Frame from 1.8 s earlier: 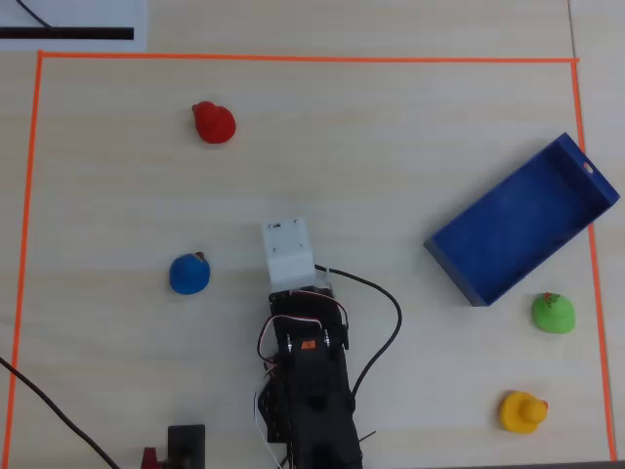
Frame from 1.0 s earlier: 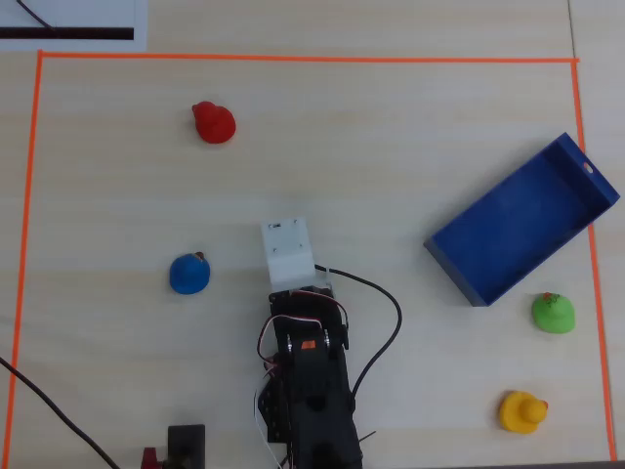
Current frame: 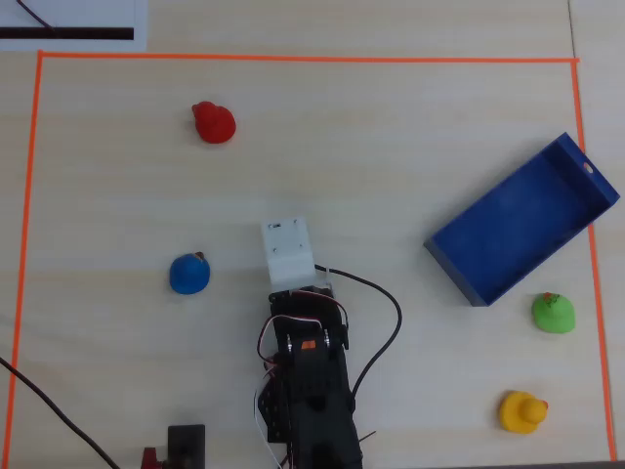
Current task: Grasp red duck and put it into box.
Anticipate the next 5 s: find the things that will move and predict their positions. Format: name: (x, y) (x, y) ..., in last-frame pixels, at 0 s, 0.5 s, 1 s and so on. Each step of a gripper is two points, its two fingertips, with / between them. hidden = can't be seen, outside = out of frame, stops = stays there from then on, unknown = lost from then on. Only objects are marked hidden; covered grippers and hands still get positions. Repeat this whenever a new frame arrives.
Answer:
gripper: (300, 291)/(293, 292) (300, 291)/(293, 292) (302, 291)/(295, 292) (306, 291)/(304, 291) (273, 205)/(272, 205) (229, 121)/(216, 122) (230, 104)/(196, 107) (236, 102)/(197, 103) (211, 104)/(172, 108) (214, 101)/(190, 104) (227, 99)/(219, 100)

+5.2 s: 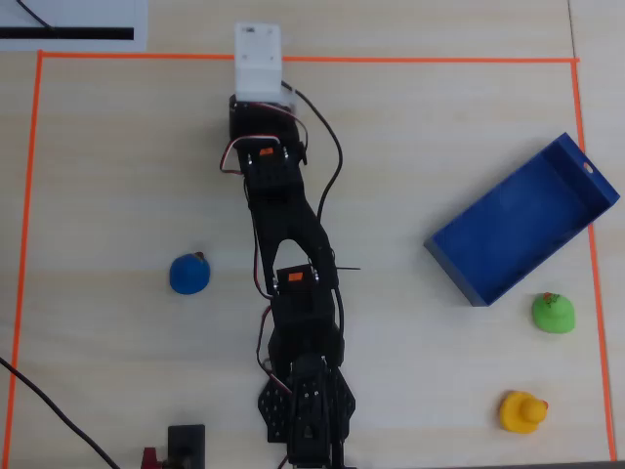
gripper: (258, 92)/(249, 91) (422, 92)/(414, 87) (573, 223)/(569, 215) (553, 225)/(549, 217) (536, 206)/(532, 199) (536, 207)/(526, 193) (485, 159)/(485, 159) (323, 257)/(323, 257) (311, 287)/(311, 287) (306, 288)/(306, 288) (306, 290)/(306, 290)

